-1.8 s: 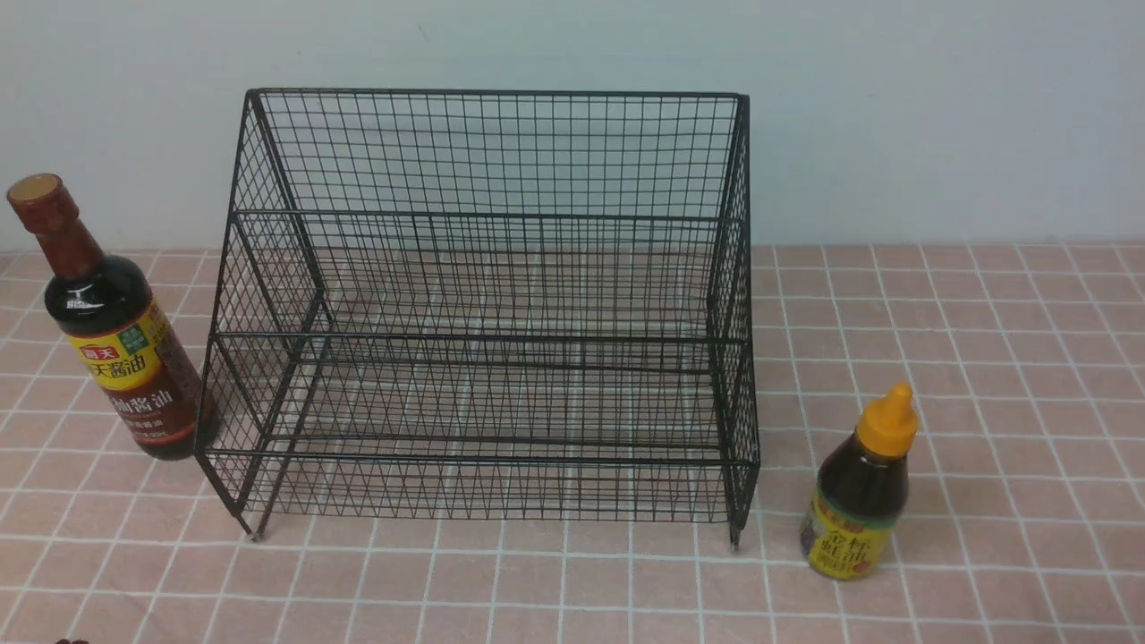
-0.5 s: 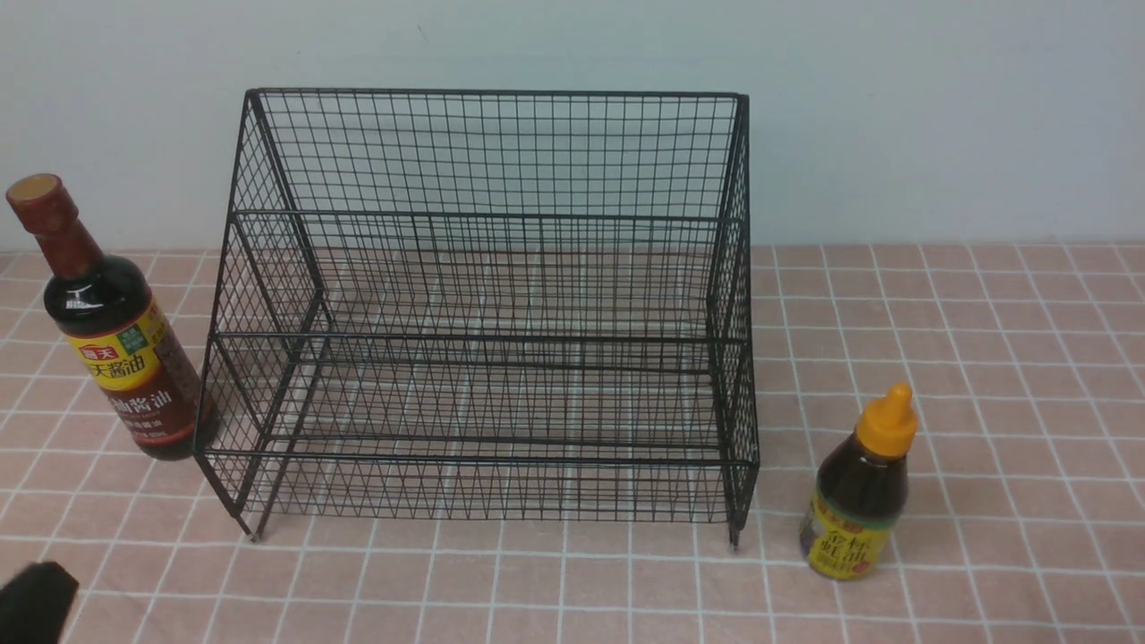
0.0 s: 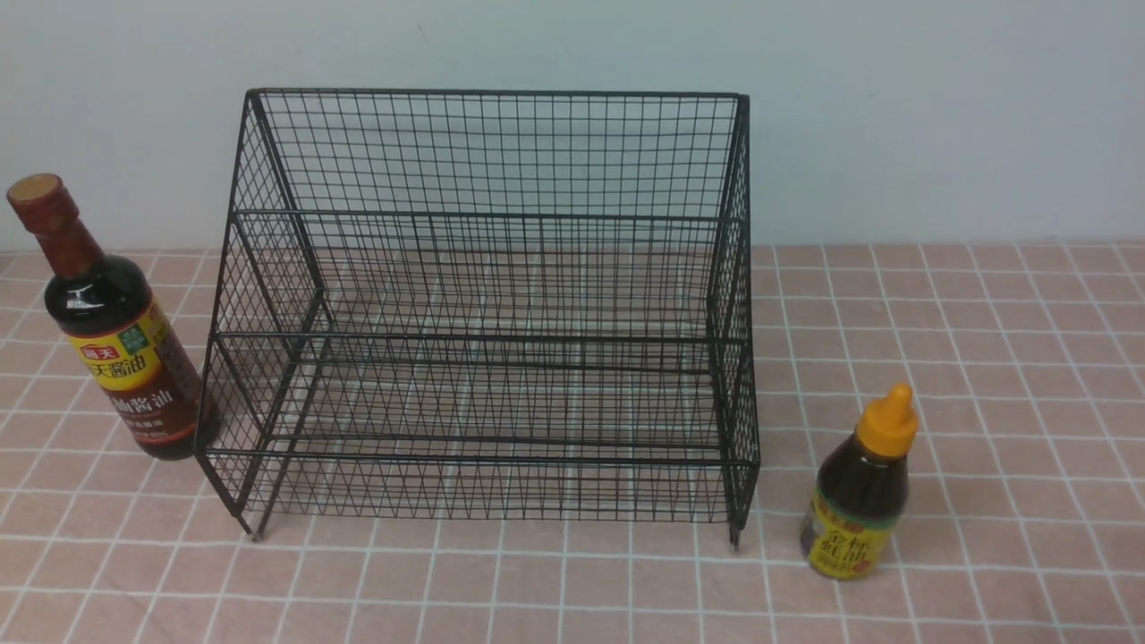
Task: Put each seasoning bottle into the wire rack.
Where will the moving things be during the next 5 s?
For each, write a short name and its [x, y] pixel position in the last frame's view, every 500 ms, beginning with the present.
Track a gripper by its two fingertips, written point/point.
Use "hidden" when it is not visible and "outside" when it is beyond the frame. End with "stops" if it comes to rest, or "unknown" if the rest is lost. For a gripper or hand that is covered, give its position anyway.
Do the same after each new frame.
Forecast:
tall soy sauce bottle with brown cap: [116, 334] [116, 334] [116, 334] [116, 334] [115, 334] [86, 249] [64, 129] [230, 127] [318, 225] [342, 268] [352, 288]
left gripper: outside [136, 333]/[141, 365] [39, 104]/[30, 177] [72, 143]/[86, 190] [97, 171]/[92, 216] outside outside outside [370, 75]/[352, 118] [368, 93]/[352, 143] [335, 89]/[322, 139]

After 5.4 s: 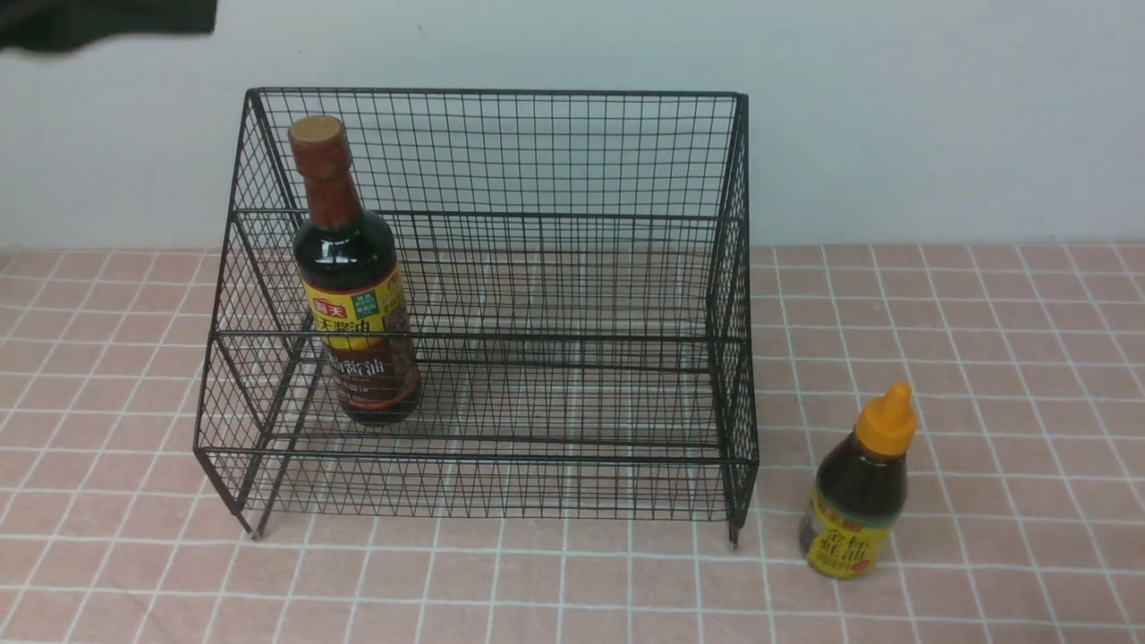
left gripper: [215, 0]/[209, 21] [200, 381]/[179, 492] [118, 442]/[107, 623] [57, 598]/[80, 606] [66, 639]/[88, 640] stops
right gripper: outside outside outside outside outside outside outside outside [1016, 301]/[1020, 331] [925, 352]/[937, 388] [835, 404]/[858, 445]

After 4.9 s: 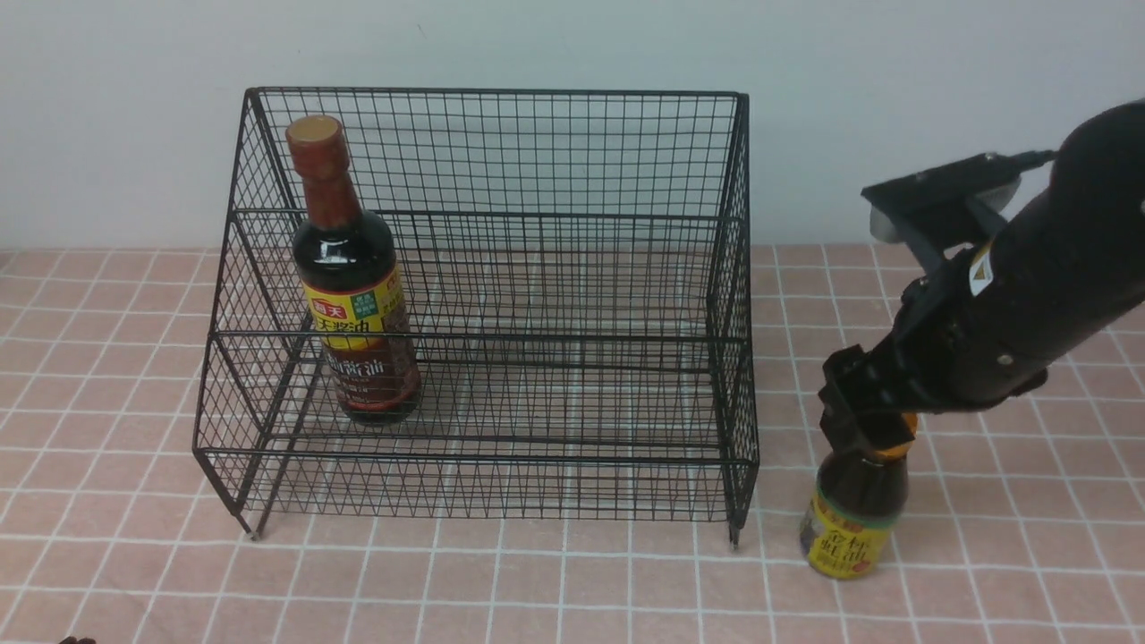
small sauce bottle with orange cap: [861, 488] [882, 487] [846, 220] [790, 268] [733, 317] [676, 365] [666, 402] [658, 411] stops
right gripper: [834, 404]/[853, 445] [839, 401]/[875, 442] [857, 129]/[875, 165] [787, 175]/[806, 213] [717, 222]/[738, 261] [648, 268]/[669, 310] [628, 307]/[660, 347] [619, 285]/[648, 330] [633, 175]/[642, 231] outside outside

